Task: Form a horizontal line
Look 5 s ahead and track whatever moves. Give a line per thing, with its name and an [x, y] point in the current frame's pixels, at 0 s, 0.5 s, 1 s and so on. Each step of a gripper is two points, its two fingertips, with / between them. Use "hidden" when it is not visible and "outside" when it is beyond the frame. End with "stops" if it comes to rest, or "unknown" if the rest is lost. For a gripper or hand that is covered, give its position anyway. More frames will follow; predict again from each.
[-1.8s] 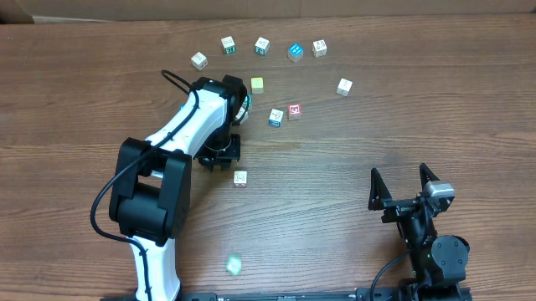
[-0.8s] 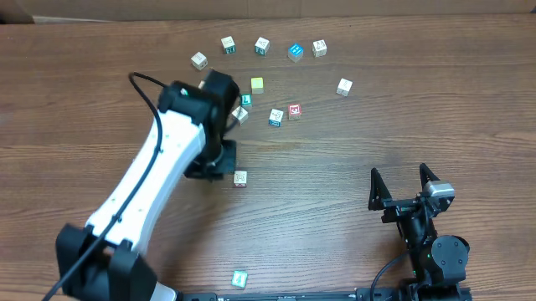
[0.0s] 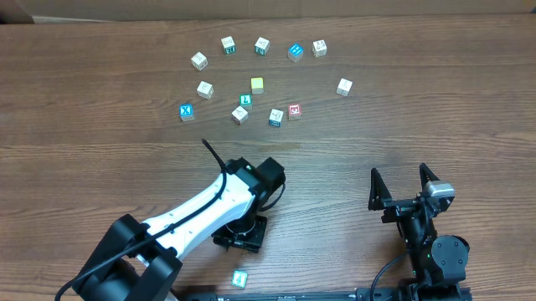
green number 4 block: [240, 279] [240, 279] [240, 280] [241, 282] [237, 270] [226, 239] [214, 217] stops
robot's left gripper: [229, 249]/[248, 253] [228, 266]/[250, 270] [234, 276]/[254, 281] [232, 280]/[249, 284] [236, 280]/[245, 282] [216, 233]/[227, 232] [199, 184]/[212, 182] [199, 199]/[220, 197] [206, 207]/[227, 206] [207, 209]/[223, 209] [208, 211]/[221, 211]

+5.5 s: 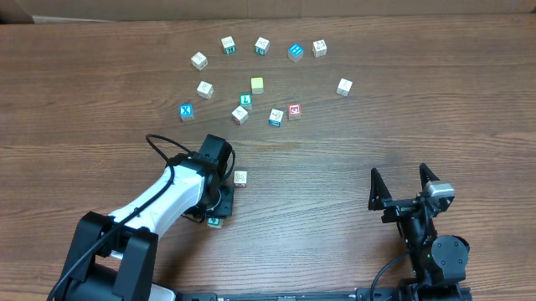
green number 4 block: [215, 221] [216, 215] [215, 201] hidden hidden [217, 175] [219, 181] stops
robot's left gripper: [212, 213]/[222, 214] [214, 210]/[222, 210] [211, 189]/[219, 189] [202, 176]/[210, 176] [202, 171]/[209, 171] [212, 164]/[219, 164] [208, 168]/[224, 167] [208, 166]/[215, 165] [208, 165]/[210, 165] [205, 180]/[205, 180] [207, 177]/[207, 177]

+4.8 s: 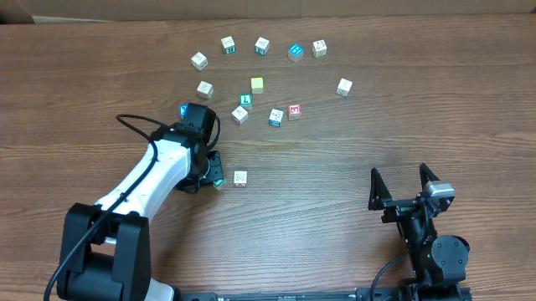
green number 4 block: [219, 181] [221, 179] [221, 178] [221, 178] [221, 178] [222, 178] [223, 177] [224, 177] stops
robot's left gripper: [206, 180]/[206, 180] [208, 175]/[208, 175] [207, 171]/[209, 171] [208, 169]/[210, 169] [205, 171]/[205, 171] [208, 173]/[208, 173] [211, 171]/[211, 171] [215, 173]/[215, 173] [216, 174]/[216, 174] [218, 174]/[219, 174] [218, 157]/[219, 157]

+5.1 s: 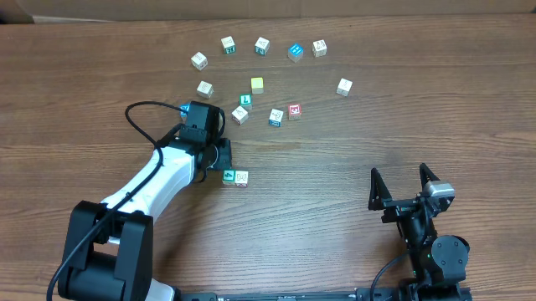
robot's left gripper: [218, 154]/[219, 154] [226, 147]/[226, 147] [227, 147]/[227, 147] [227, 148]/[227, 148] [226, 148]/[226, 148] [222, 134]/[222, 134] [223, 146]/[224, 146] [225, 142]/[225, 142] stops

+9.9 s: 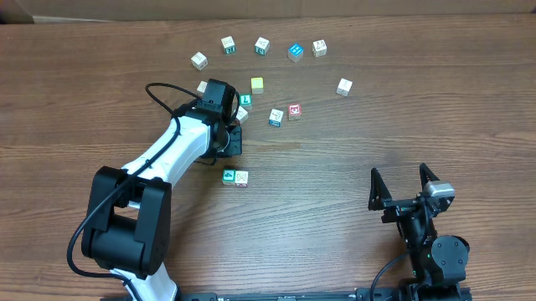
robot's left gripper: [227, 149]/[227, 149] [227, 149]/[227, 149] [227, 149]/[227, 149] [227, 151]/[227, 151] [225, 156]/[225, 156] [224, 159]/[224, 159] [229, 161]/[229, 161] [227, 163]/[227, 163] [226, 165]/[227, 165] [230, 153]/[230, 153] [239, 151]/[239, 151]

